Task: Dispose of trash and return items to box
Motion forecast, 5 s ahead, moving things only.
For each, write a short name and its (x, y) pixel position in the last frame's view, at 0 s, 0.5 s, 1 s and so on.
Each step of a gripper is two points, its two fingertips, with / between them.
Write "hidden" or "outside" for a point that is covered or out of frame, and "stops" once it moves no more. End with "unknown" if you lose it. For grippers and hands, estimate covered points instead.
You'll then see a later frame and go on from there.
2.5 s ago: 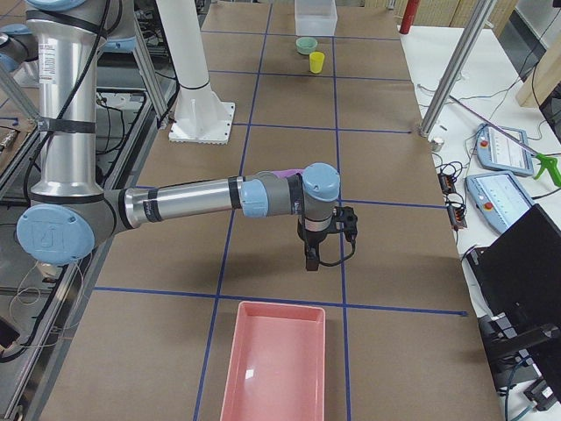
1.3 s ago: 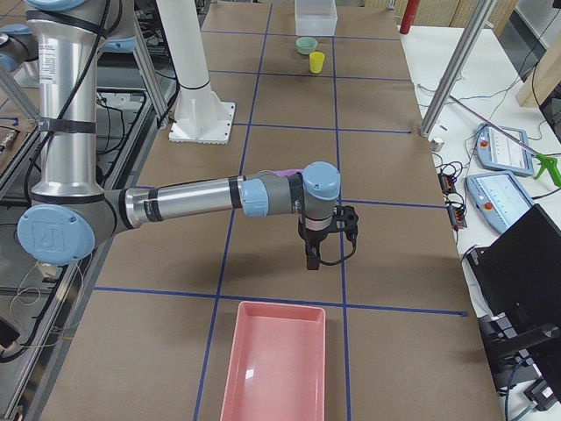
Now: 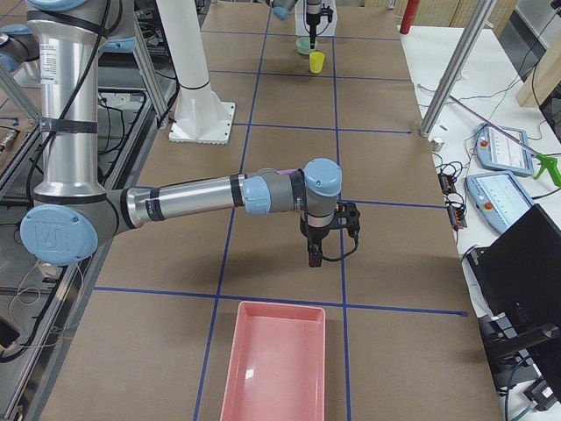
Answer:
light green bowl: (306, 45) (305, 46) (304, 48) (312, 33) (322, 13) (323, 9) (321, 8) (319, 8) (317, 12) hidden hidden
robot's left gripper: (321, 37)/(320, 45) (315, 43)/(315, 52) (312, 50)/(312, 51) (316, 36)/(316, 36) (329, 11)/(329, 12) outside (344, 1)/(343, 1) (332, 1)/(332, 1) (325, 7)/(325, 7) (329, 7)/(328, 11) (334, 3)/(332, 11)
robot's right gripper: (310, 236)/(313, 264) (310, 236)/(313, 264) (311, 234)/(314, 261) (318, 208)/(320, 233) (313, 190)/(312, 211) (305, 173)/(302, 192) (301, 170)/(297, 188) (300, 170)/(296, 187) (300, 171)/(296, 188) (301, 171)/(297, 186) (301, 178)/(301, 179)

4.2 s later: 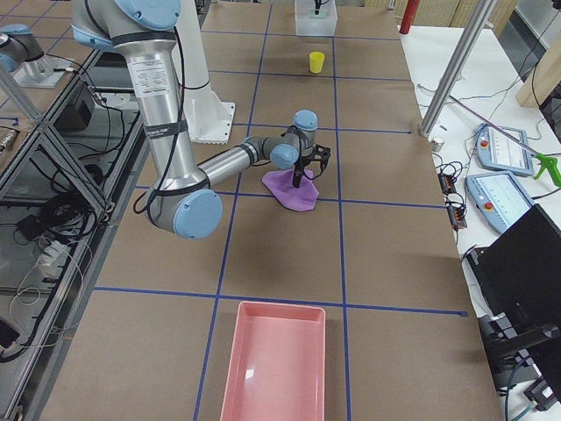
purple cloth: (292, 189) (293, 188) (297, 190) (305, 206) (295, 250) (284, 295) (279, 328) (281, 343) (283, 358) (284, 365) (284, 365)
yellow cup: (316, 62) (316, 62) (316, 62) (316, 62) (316, 62) (316, 62) (316, 62) (316, 62) (316, 62) (318, 58) (320, 50)
robot's left gripper: (326, 8)/(326, 10) (330, 5)/(329, 11) (339, 2)/(338, 10) (345, 16)/(347, 24) (346, 26)/(348, 34) (345, 30)/(348, 38) (343, 35)/(346, 44) (331, 42)/(333, 51) (322, 46)/(323, 55) (321, 52)/(321, 54) (324, 48)/(324, 48)
robot's right gripper: (301, 171)/(297, 187) (300, 175)/(298, 183) (305, 177)/(304, 178) (310, 192)/(310, 193) (297, 237)/(297, 239) (287, 282)/(287, 283) (284, 328)/(284, 329) (283, 328)/(283, 349) (285, 315)/(285, 354) (300, 284)/(300, 319) (311, 227)/(310, 255)

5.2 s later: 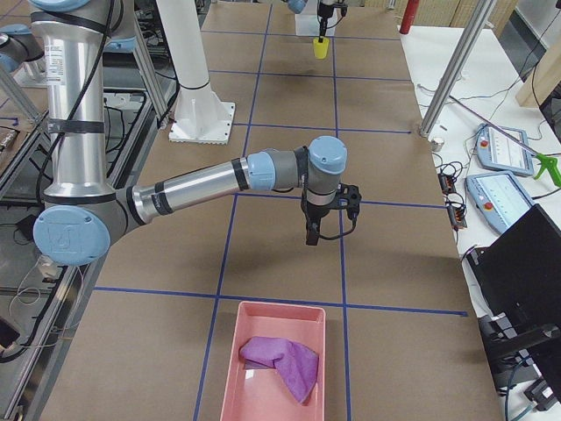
yellow cup: (321, 47) (321, 29) (321, 11) (318, 3) (314, 6) stops
robot's left gripper: (329, 37)/(329, 37) (339, 2)/(339, 2) outside outside outside outside outside outside outside outside outside/(325, 2)
robot's right gripper: (311, 215)/(310, 242) (311, 204)/(310, 229) (311, 201)/(310, 226) (311, 201)/(310, 225) (311, 201)/(310, 225) (310, 201)/(309, 226) (310, 201)/(309, 226) (310, 201)/(309, 225) (311, 199)/(311, 224) (313, 198)/(313, 223) (311, 214)/(310, 240)

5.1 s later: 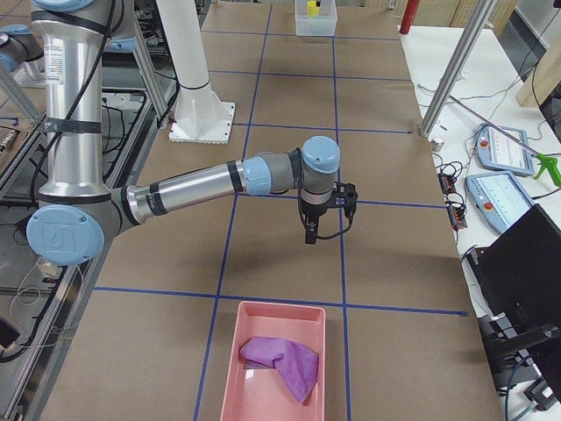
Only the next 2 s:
robot's right gripper: (310, 215)/(309, 241) (309, 219)/(308, 246) (306, 225)/(306, 252) stops

